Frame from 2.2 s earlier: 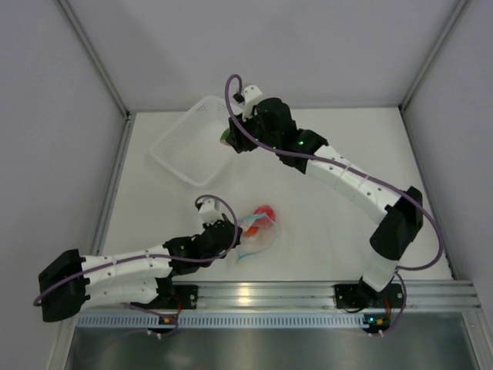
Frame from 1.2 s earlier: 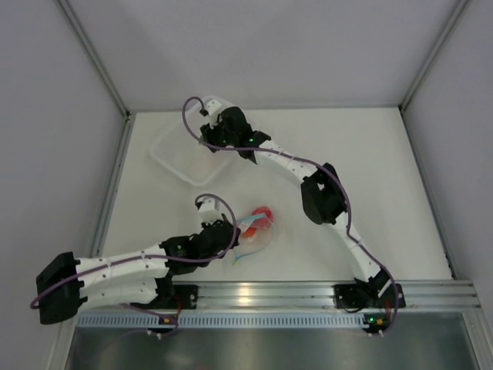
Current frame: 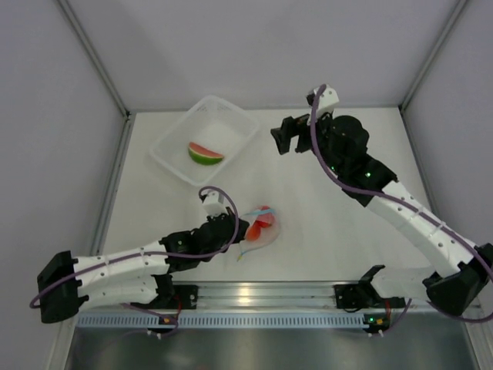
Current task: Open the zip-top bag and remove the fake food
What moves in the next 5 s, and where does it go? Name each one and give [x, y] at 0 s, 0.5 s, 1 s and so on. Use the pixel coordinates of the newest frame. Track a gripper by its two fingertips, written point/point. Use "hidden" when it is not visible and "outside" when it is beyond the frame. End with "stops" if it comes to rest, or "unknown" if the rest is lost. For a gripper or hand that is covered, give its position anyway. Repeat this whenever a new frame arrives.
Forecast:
red toy tomato: [265, 217] [266, 219] [265, 219] [262, 219] [257, 213] [250, 208] [242, 213] [239, 212] [238, 213] [235, 214] [233, 216]
orange toy peach: [253, 231] [254, 231] [255, 230] [255, 229] [253, 226] [250, 225] [244, 229] [240, 230] [237, 230] [236, 231] [233, 232]
clear zip-top bag with blue seal: [260, 230] [263, 226] [263, 224] [262, 224] [259, 222] [255, 220] [249, 222] [244, 223] [241, 224] [238, 224] [235, 224]
robot's left gripper: [247, 223]/[247, 223] [254, 216]/[254, 216] [257, 214]/[257, 214] [255, 213]/[255, 213] [253, 215]/[253, 215] [251, 215]/[251, 215] [246, 210]/[246, 210] [239, 209]/[239, 209] [232, 214]/[232, 214] [230, 215]/[230, 215] [228, 214]/[228, 214]
robot's right gripper: [271, 130]/[298, 119] [280, 189]/[294, 183] [263, 218]/[273, 213] [259, 224]/[269, 220] [256, 210]/[266, 208] [254, 210]/[264, 206] [245, 216]/[256, 211] [237, 215]/[251, 208] [231, 215]/[248, 207] [229, 215]/[244, 206] [226, 214]/[239, 206]

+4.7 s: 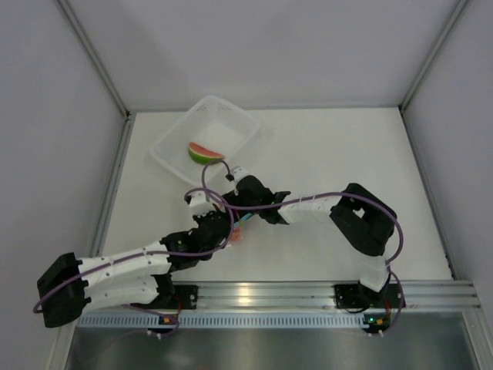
red toy tomato: [235, 214] [232, 218] [248, 217] [252, 217] [252, 216] [250, 216] [251, 216] [251, 220] hidden hidden [242, 206]
orange toy peach: [234, 232] [233, 232] [255, 232] [259, 236] [258, 235] [255, 232] [259, 231] [260, 230] [263, 230] [268, 232] [268, 236]
clear zip-top bag with blue seal: [236, 224] [234, 224] [252, 227] [255, 229] [254, 229] [251, 227] [255, 227] [255, 227] [257, 226] [263, 227] [264, 229]
robot's left gripper: [228, 215]/[228, 215] [227, 215]/[227, 215] [242, 213]/[242, 213] [245, 218]/[245, 218] [242, 220]/[242, 220] [240, 222]/[240, 222] [242, 218]/[242, 218] [242, 216]/[242, 216] [242, 212]/[242, 212] [246, 214]/[246, 214] [242, 216]/[242, 216]
robot's right gripper: [225, 216]/[240, 207] [229, 208]/[244, 201] [250, 212]/[267, 203] [251, 220]/[267, 208] [247, 222]/[264, 209] [245, 218]/[258, 208] [247, 212]/[261, 202] [248, 218]/[263, 207] [249, 212]/[265, 202] [248, 209]/[265, 201] [237, 213]/[253, 205]

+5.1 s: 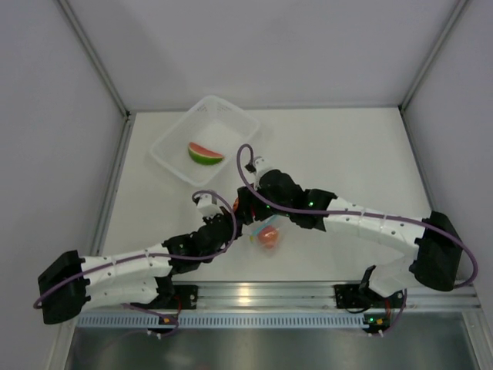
red toy tomato: [242, 206] [227, 187] [221, 136] [220, 135] [225, 144] [228, 138] [228, 132] stops
orange toy peach: [268, 237] [267, 238] [252, 238] [248, 240] [246, 241] [246, 243] [246, 243] [247, 243] [248, 242] [240, 239] [251, 234]
clear zip-top bag with blue seal: [263, 230] [260, 230] [254, 225] [250, 226] [248, 228] [248, 228] [249, 229] [250, 228] [250, 228] [246, 229] [253, 229]
robot's left gripper: [242, 218]/[242, 218] [245, 217]/[245, 217] [242, 215]/[242, 215] [238, 216]/[238, 216] [236, 219]/[236, 219] [236, 221]/[236, 221] [238, 219]/[238, 219] [238, 217]/[238, 217] [241, 217]/[241, 217] [242, 215]/[242, 215] [255, 210]/[255, 210]
robot's right gripper: [237, 213]/[252, 205] [222, 196]/[237, 190] [215, 145]/[231, 141] [211, 140]/[226, 134] [213, 149]/[233, 139] [224, 140]/[247, 129] [240, 145]/[261, 136] [252, 187]/[269, 179] [247, 223]/[256, 219] [246, 233]/[253, 232] [254, 227]/[262, 225]

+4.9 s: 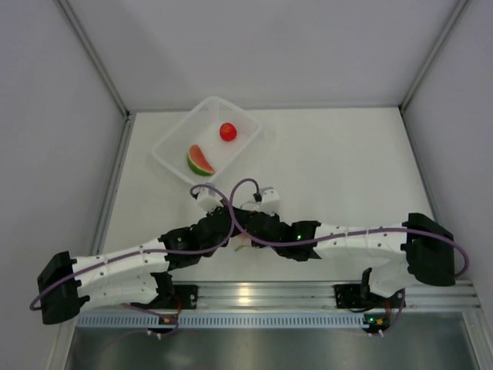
orange toy peach: [246, 234] [283, 238] [279, 236] hidden hidden hidden hidden hidden hidden hidden hidden
clear zip-top bag with blue seal: [250, 227] [276, 237] [275, 240] [274, 241] [273, 242] [273, 241] [273, 240] [272, 239] [269, 238] [264, 235] [271, 235]
robot's left gripper: [250, 213]/[250, 213] [269, 215]/[269, 215] [269, 220]/[269, 220] [269, 222]/[269, 222] [263, 224]/[263, 224] [262, 223]/[262, 223] [264, 223]/[264, 223] [264, 222]/[264, 222] [263, 216]/[263, 216] [251, 213]/[251, 213] [256, 217]/[256, 217]
robot's right gripper: [250, 231]/[258, 229] [273, 223]/[284, 220] [275, 238]/[287, 233] [274, 239]/[290, 231] [272, 238]/[290, 229] [271, 231]/[286, 225] [271, 231]/[286, 224] [267, 236]/[282, 227] [265, 229]/[280, 220] [265, 227]/[279, 217] [264, 222]/[279, 215]

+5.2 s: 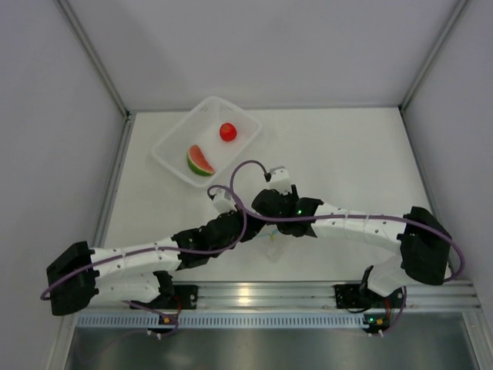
orange toy peach: hidden hidden hidden [265, 202] [261, 179] [248, 148] [237, 133] hidden [233, 147] [236, 145] [236, 145]
clear zip-top bag with blue seal: [273, 234] [278, 232] [282, 233] [282, 234] [277, 231] [269, 229] [260, 229] [254, 228] [251, 223] [256, 217] [277, 216]
robot's left gripper: [264, 221]/[264, 221] [271, 221]/[271, 221] [264, 219]/[264, 219] [266, 217]/[266, 217] [266, 223]/[266, 223] [259, 221]/[259, 221] [246, 220]/[246, 220] [242, 223]/[242, 223] [238, 216]/[238, 216] [243, 210]/[243, 210] [268, 213]/[268, 213]
robot's right gripper: [273, 210]/[288, 206] [272, 204]/[288, 201] [264, 212]/[280, 209] [264, 212]/[279, 208] [254, 192]/[268, 190] [244, 146]/[259, 145] [219, 130]/[233, 126] [217, 138]/[239, 129] [239, 131]/[264, 122] [306, 157]/[336, 152] [322, 175]/[353, 172]

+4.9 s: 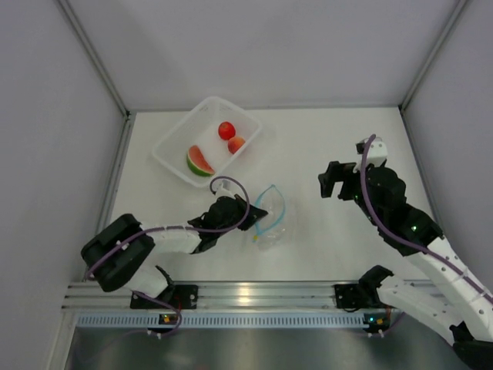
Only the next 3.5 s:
clear zip-top bag with blue seal: [274, 217] [293, 213] [295, 214] [294, 216] [291, 220] stops
robot's left gripper: [266, 213]/[266, 213] [284, 208]/[284, 208] [284, 214]/[284, 210] [263, 211]/[269, 202] [224, 220]/[242, 208] [198, 209]/[223, 201] [162, 194]/[192, 190] [146, 193]/[177, 185]
robot's right gripper: [320, 175]/[351, 172] [324, 176]/[355, 174] [323, 177]/[354, 174] [324, 177]/[355, 174] [331, 177]/[363, 175] [347, 187]/[381, 186] [360, 194]/[394, 195] [365, 193]/[401, 195]

